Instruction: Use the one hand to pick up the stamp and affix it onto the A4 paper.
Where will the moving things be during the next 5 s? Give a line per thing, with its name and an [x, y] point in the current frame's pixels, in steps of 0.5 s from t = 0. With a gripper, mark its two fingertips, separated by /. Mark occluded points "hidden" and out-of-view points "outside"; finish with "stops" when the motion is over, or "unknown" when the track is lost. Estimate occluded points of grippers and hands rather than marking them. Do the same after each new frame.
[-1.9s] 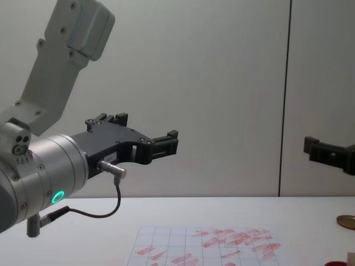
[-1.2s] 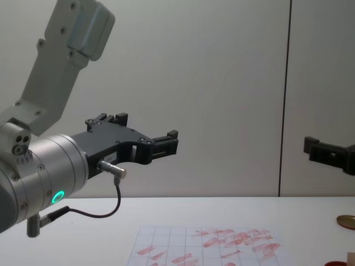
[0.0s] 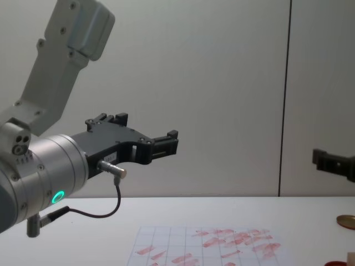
wooden stamp: [352, 262] [352, 262] [352, 262] [352, 262] [352, 262] [352, 262] [352, 262] [351, 255] [348, 255] [342, 263] [333, 243]
red ink pad: [339, 264] [339, 264] [339, 264] [339, 264] [339, 264] [339, 264] [339, 264] [339, 264] [339, 264] [335, 265] [332, 264]
right gripper: [316, 156]/[354, 154] [323, 187]/[354, 185] [328, 213]/[354, 211] [331, 234]/[354, 232] [333, 249]/[354, 246] [336, 263]/[354, 260] [345, 265]/[354, 265] [345, 259]/[354, 258] [341, 260]/[354, 258] [334, 265]/[351, 265] [325, 247]/[341, 246]

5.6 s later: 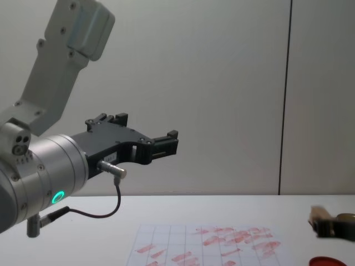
wooden stamp: [321, 219] [296, 219] [280, 247] [274, 259] [271, 259] [272, 248] [280, 206] [303, 195] [323, 216] [334, 244] [336, 255]
right gripper: [313, 224]/[329, 222] [288, 224]/[304, 222] [273, 252]/[288, 250] [266, 264]/[281, 262] [264, 265]/[279, 264] [264, 254]/[280, 252] [272, 211]/[288, 209] [295, 199]/[311, 197] [315, 220]/[331, 218] [326, 250]/[342, 248] [317, 253]/[350, 250]

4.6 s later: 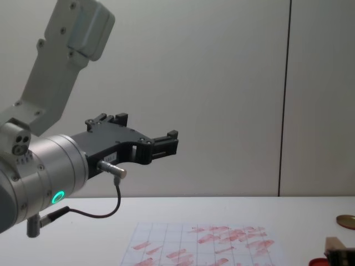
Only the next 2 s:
wooden stamp: [336, 250] [336, 256] stops
right gripper: [328, 256]/[344, 254] [314, 252]/[351, 249] [312, 228]/[354, 226] [318, 193]/[354, 190] [322, 171]/[354, 169]

